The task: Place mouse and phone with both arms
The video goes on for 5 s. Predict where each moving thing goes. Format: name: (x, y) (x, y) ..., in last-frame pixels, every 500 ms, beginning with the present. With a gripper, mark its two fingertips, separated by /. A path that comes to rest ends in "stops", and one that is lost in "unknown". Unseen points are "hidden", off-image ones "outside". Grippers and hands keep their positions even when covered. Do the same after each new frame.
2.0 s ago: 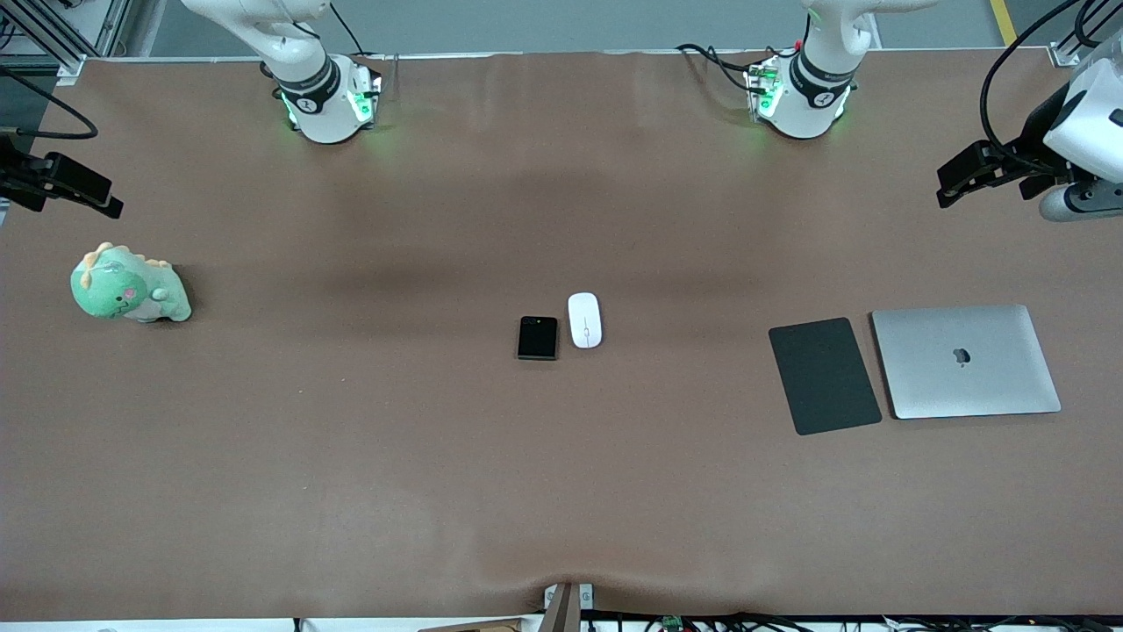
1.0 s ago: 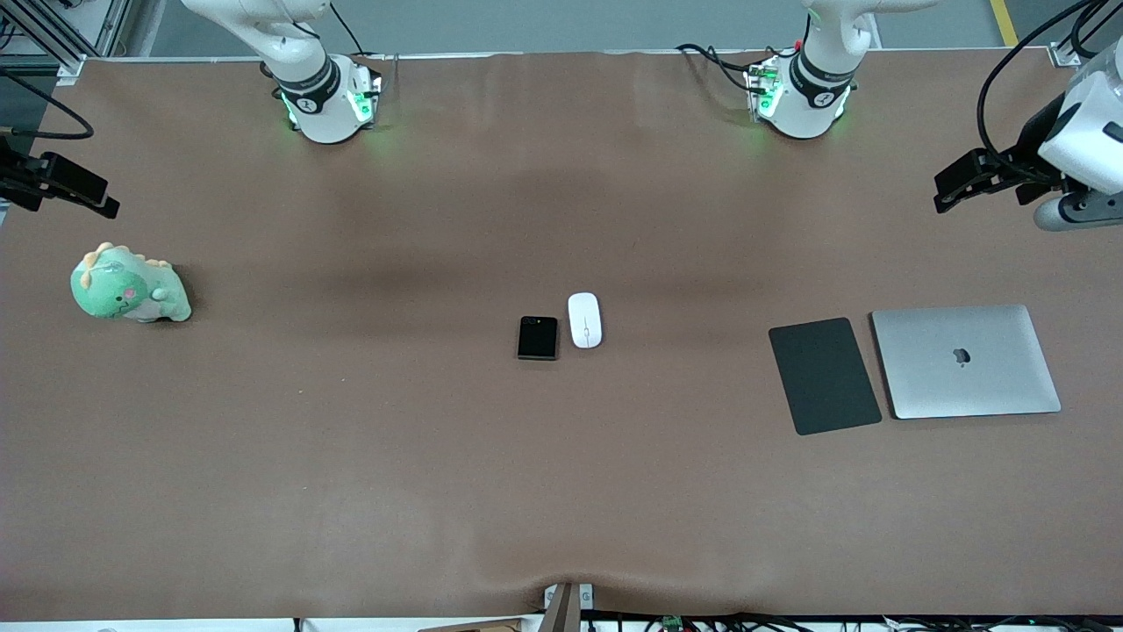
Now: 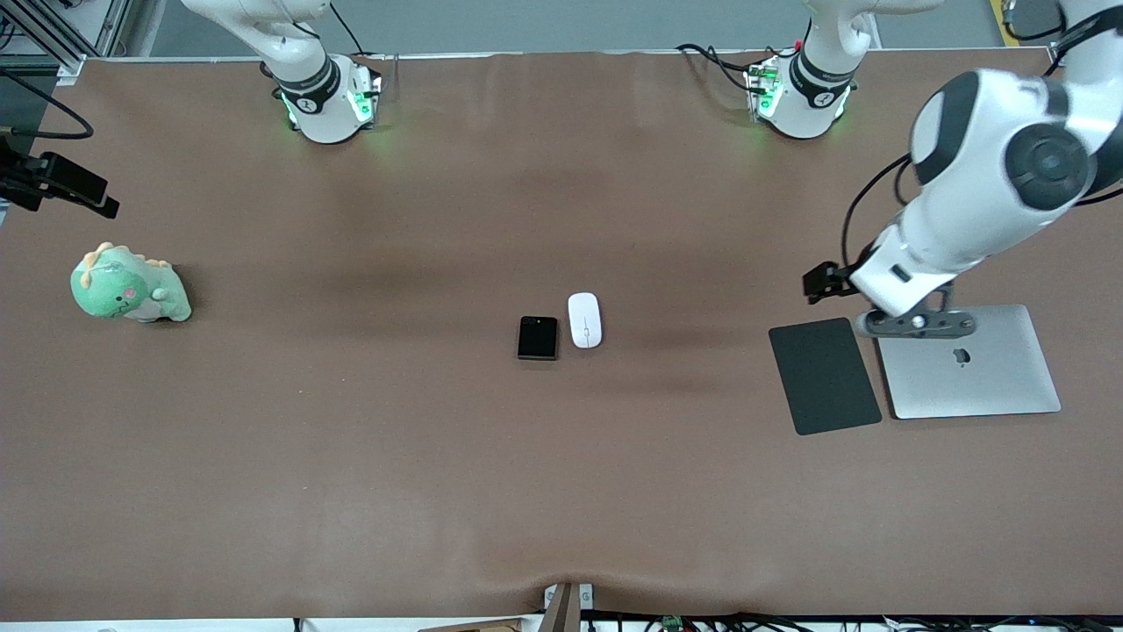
robot's left gripper: (812, 299)/(872, 300) (695, 311)/(748, 311) (609, 319)/(657, 315) (560, 324)/(606, 317) (563, 327)/(604, 319) (566, 326)/(605, 319) (567, 327)/(604, 321) (570, 326)/(599, 322) (576, 339)/(605, 335) (621, 351)/(654, 344) (710, 362)/(745, 356)
robot's right gripper: (43, 205)/(113, 211) (42, 205)/(113, 211) (42, 204)/(113, 211) (43, 205)/(114, 211) (47, 207)/(117, 213) (52, 210)/(123, 216) (65, 214)/(135, 218) (70, 217)/(139, 221) (70, 217)/(139, 221) (70, 217)/(139, 221) (106, 232)/(174, 232)

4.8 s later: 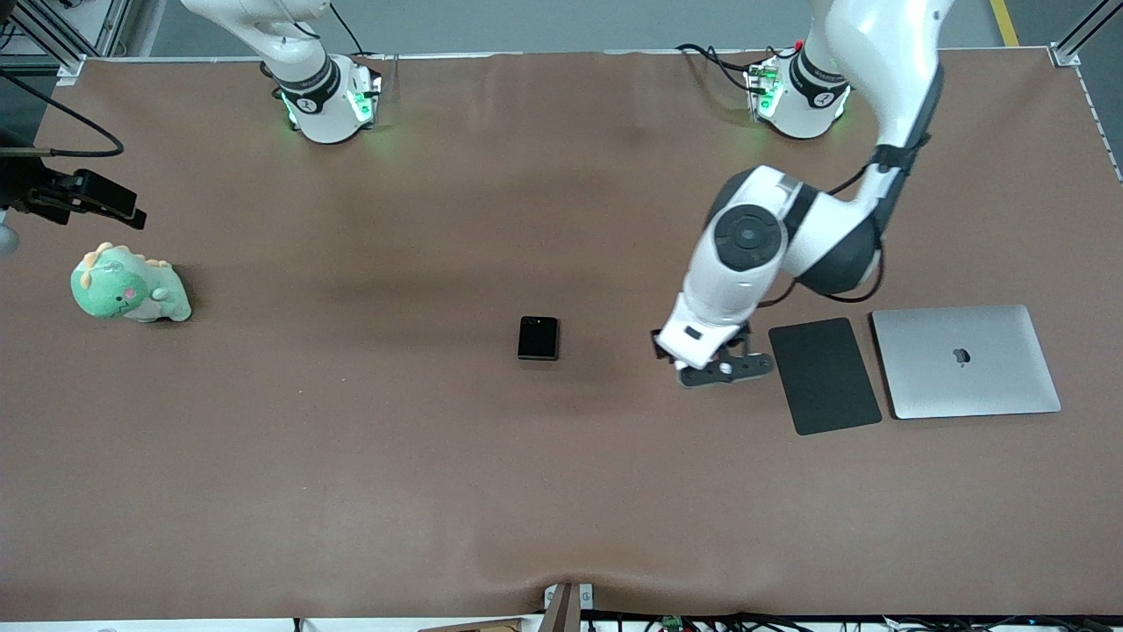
white computer mouse: hidden hidden (791, 355) (814, 363) (828, 373) (824, 378) stops
small black phone: (539, 337) (539, 337) (539, 337) (539, 337) (539, 337) (539, 337) (539, 337) (539, 337) (539, 337) (535, 343) (422, 364)
robot's left gripper: (669, 358)/(704, 352) (731, 363)/(765, 357) (764, 363)/(798, 355) (810, 372)/(842, 366) (815, 381)/(845, 376) (814, 387)/(843, 382) (811, 389)/(839, 384) (808, 389)/(843, 384) (819, 396)/(865, 389) (869, 384)/(923, 374) (926, 337)/(993, 327)
robot's right gripper: (72, 218)/(141, 222) (178, 268)/(244, 262) (320, 329)/(379, 316) (379, 353)/(434, 347) (447, 359)/(495, 363) (505, 331)/(552, 332) (508, 338)/(553, 339) (511, 343)/(556, 345) (517, 345)/(560, 350) (515, 355)/(551, 359) (392, 383)/(432, 385)

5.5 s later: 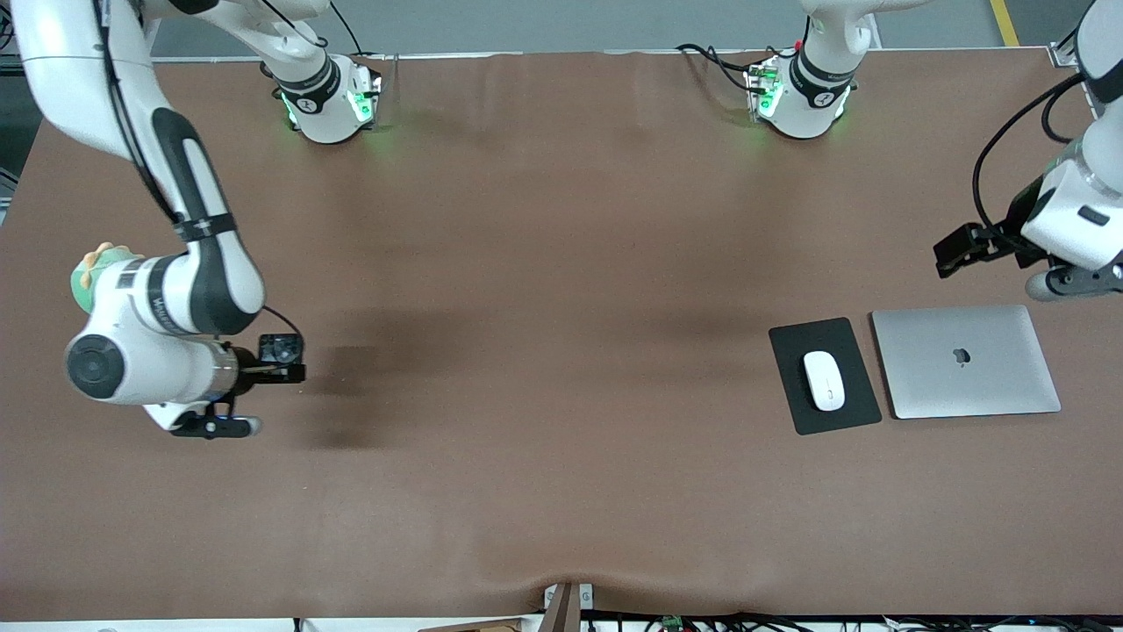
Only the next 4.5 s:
small black phone: (281, 356) (254, 347) (238, 331) (225, 318) stops
robot's left gripper: (943, 273)/(1016, 263) (951, 232)/(1027, 224) (955, 219)/(1032, 211) (964, 217)/(1042, 209) (959, 216)/(1036, 208) stops
robot's right gripper: (263, 373)/(302, 374) (228, 370)/(265, 372) (198, 342)/(234, 344) (207, 328)/(242, 331) (201, 331)/(237, 335) (180, 353)/(226, 354) (143, 306)/(204, 309) (77, 254)/(148, 257) (59, 204)/(129, 214) (61, 205)/(131, 214)

